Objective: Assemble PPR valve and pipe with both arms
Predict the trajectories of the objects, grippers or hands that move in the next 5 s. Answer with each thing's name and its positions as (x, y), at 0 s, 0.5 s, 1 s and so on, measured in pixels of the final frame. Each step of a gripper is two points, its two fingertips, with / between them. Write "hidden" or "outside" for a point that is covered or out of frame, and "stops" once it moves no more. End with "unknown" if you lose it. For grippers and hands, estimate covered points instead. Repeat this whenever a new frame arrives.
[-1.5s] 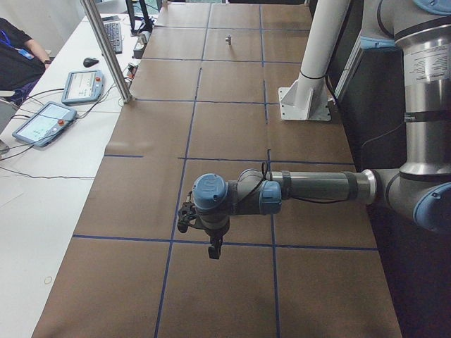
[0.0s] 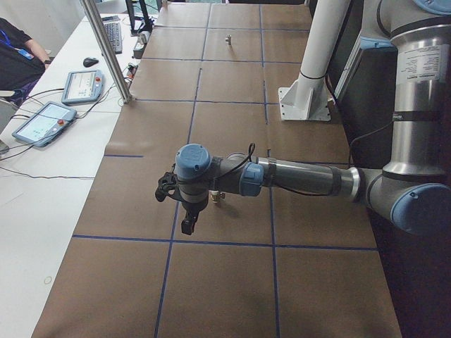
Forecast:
white and brass PPR valve: (217, 194) (217, 194) (217, 194) (217, 194) (217, 194) (217, 194) (217, 194) (216, 192) (218, 167) (220, 138) (222, 112)
robot's left gripper: (190, 225)/(200, 203) (202, 201)/(207, 180) (213, 191)/(215, 171) (217, 195)/(219, 176) (216, 200)/(219, 182) (214, 199)/(216, 181) (213, 198)/(215, 182) (214, 192)/(215, 185) (212, 178)/(213, 172) (211, 144)/(211, 138) (221, 110)/(220, 105)

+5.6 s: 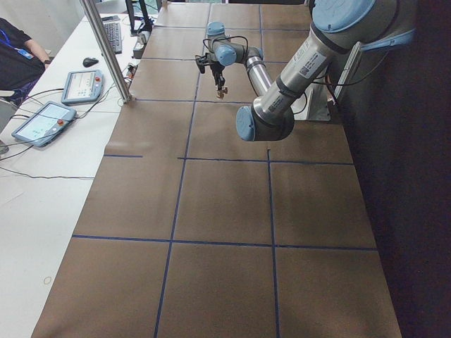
robot's left gripper: (221, 90)/(218, 87) (221, 93)/(219, 89) (223, 94)/(221, 90) (224, 95)/(222, 91) (225, 95)/(221, 89) (224, 94)/(221, 83) (215, 120)/(218, 108) (196, 174)/(204, 158) (212, 233)/(219, 210) (223, 250)/(228, 225) (222, 250)/(228, 224)
robot's right gripper: (230, 5)/(229, 0) (230, 5)/(229, 0) (231, 5)/(229, 0) (231, 5)/(229, 0) (231, 5)/(229, 0) (230, 5)/(229, 0) (231, 7)/(228, 2) (230, 8)/(228, 3) (229, 11)/(226, 6) (227, 19)/(225, 14) (228, 31)/(226, 25)

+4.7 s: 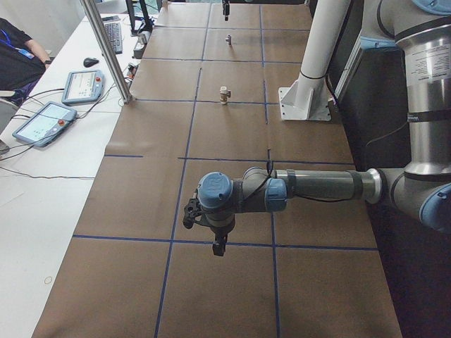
small metal pipe fitting: (229, 39) (229, 39) (229, 39) (228, 39) (226, 39) (225, 38) (216, 44) (219, 59) (222, 73) (221, 80) (222, 82)
robot's right gripper: (227, 26)/(225, 20) (230, 35)/(227, 29) (232, 40)/(229, 34) (231, 42)/(229, 38) (230, 42)/(229, 40) (227, 40)/(226, 39) (216, 46)/(215, 44) (217, 62)/(216, 60) (222, 76)/(221, 73) (221, 83)/(220, 79) (222, 84)/(222, 81)

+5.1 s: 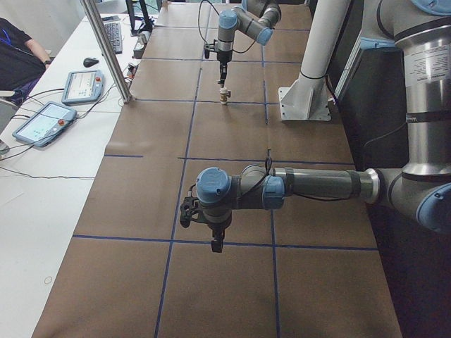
robot's left gripper: (220, 247)/(223, 221) (220, 247)/(223, 222) (220, 247)/(223, 222) (220, 247)/(223, 221) (220, 247)/(223, 221) (220, 247)/(223, 221) (220, 247)/(223, 221) (220, 247)/(223, 222) (219, 248)/(223, 222) (220, 251)/(224, 225) (225, 254)/(228, 228)
robot's right gripper: (222, 84)/(222, 81) (224, 86)/(224, 83) (225, 86)/(224, 83) (225, 87)/(224, 83) (225, 87)/(224, 84) (225, 88)/(224, 84) (225, 89)/(224, 82) (224, 88)/(223, 78) (211, 74)/(210, 65) (201, 49)/(198, 41) (211, 23)/(206, 17)

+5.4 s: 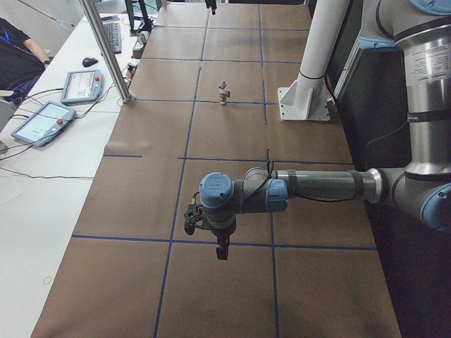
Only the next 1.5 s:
robot's right gripper: (226, 8)/(222, 2) (234, 5)/outside stops

